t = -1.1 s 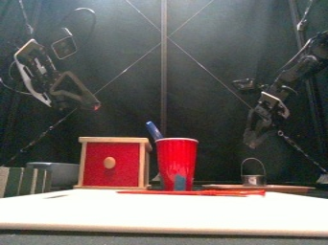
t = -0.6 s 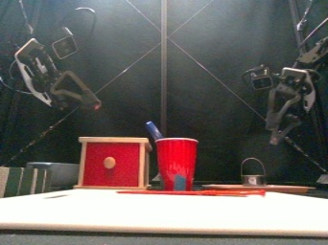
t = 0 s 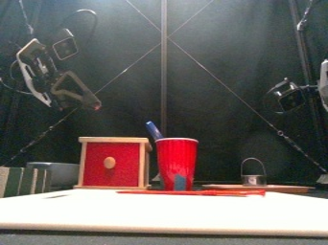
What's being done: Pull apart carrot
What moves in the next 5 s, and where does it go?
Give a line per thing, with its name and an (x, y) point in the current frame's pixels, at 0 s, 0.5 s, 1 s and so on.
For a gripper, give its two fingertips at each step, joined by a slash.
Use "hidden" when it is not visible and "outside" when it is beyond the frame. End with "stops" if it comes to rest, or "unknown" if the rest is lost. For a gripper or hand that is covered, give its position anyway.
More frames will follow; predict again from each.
orange toy carrot with green leaf: hidden hidden hidden hidden hidden hidden hidden (296, 131) (247, 126) (197, 121) (183, 122)
left gripper: (97, 107)/(99, 105) (96, 108)/(98, 106) (96, 108)/(98, 106) (94, 110)/(96, 107) (91, 113)/(93, 111) (89, 113)/(92, 110) (90, 106)/(93, 104) (91, 99)/(94, 97) (100, 88)/(108, 98) (115, 85)/(126, 103) (142, 104)/(144, 116)
right gripper: outside outside outside outside outside outside outside (326, 133)/(326, 131) (272, 129)/(276, 128) (218, 126)/(225, 126) (203, 128)/(212, 127)

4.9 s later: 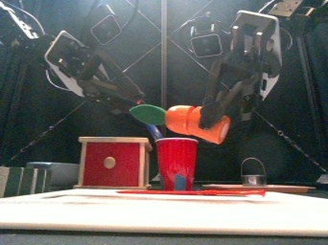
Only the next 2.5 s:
left gripper: (140, 102)/(142, 115) (148, 111)/(148, 120) (147, 119)/(148, 121) (146, 124)/(148, 123) (145, 128)/(147, 126) (145, 132)/(147, 127)

